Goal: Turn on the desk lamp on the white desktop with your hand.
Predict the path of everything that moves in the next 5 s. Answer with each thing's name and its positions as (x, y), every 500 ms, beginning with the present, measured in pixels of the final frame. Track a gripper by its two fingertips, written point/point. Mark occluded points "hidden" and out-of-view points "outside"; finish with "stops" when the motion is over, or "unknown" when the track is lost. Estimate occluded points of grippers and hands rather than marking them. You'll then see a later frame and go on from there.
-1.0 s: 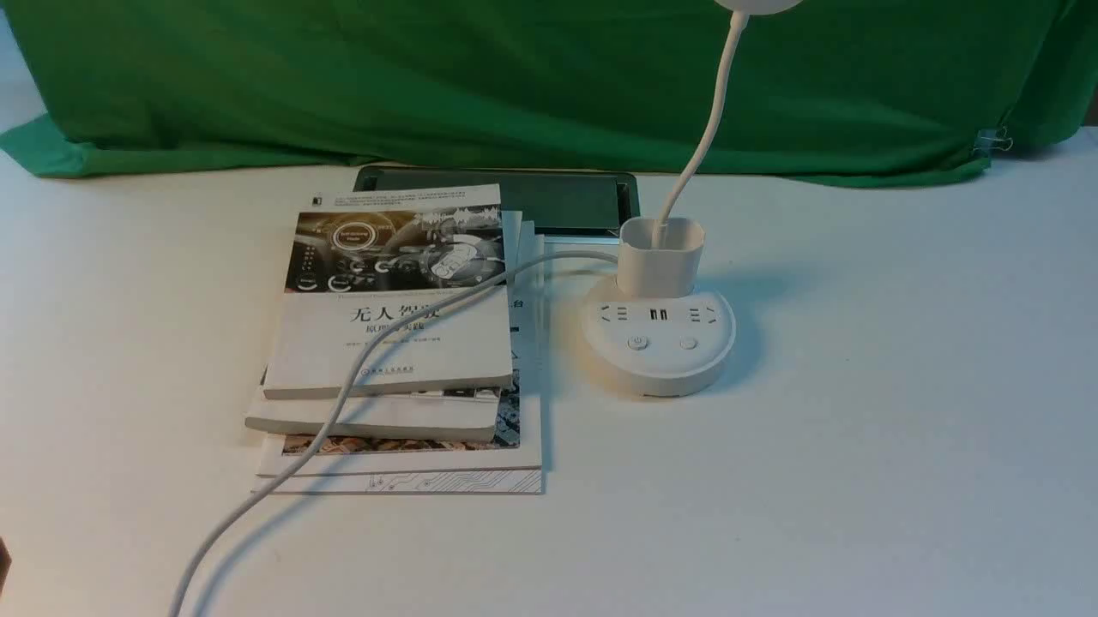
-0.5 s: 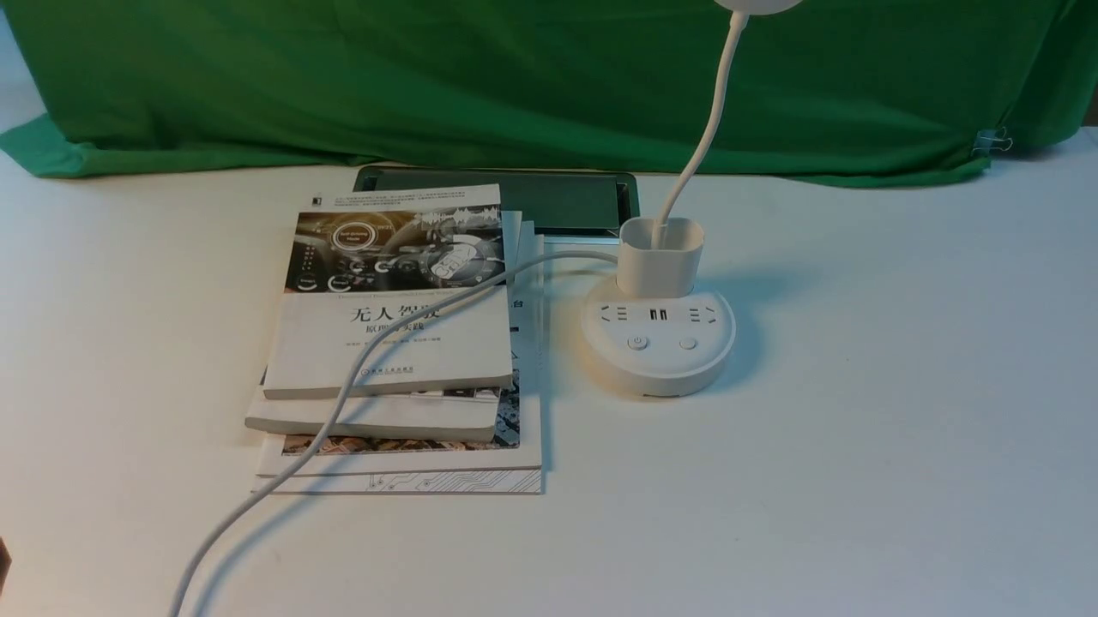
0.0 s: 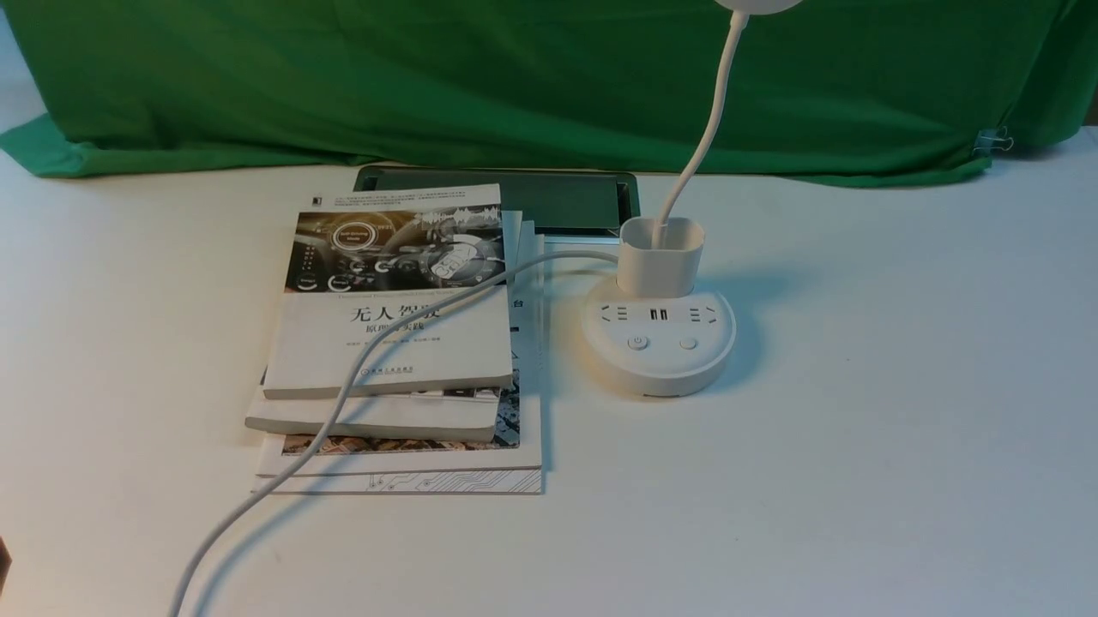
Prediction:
robot's right gripper: outside outside outside outside outside (797, 276)/(800, 274) (719, 305)/(722, 303) (703, 322)/(706, 320) (696, 330)/(700, 327) (690, 337)/(695, 334) (690, 336)/(696, 332)

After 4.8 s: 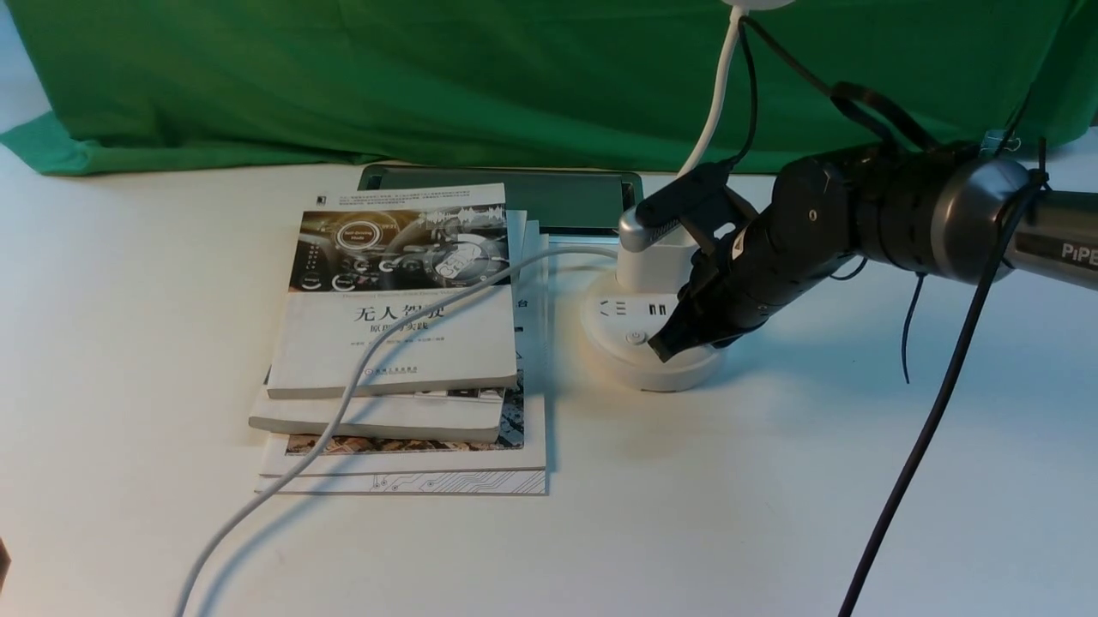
robot's right gripper: (686, 341)/(691, 338) (744, 236)/(752, 230) (958, 284)/(974, 275) (1086, 405)/outside outside outside stops

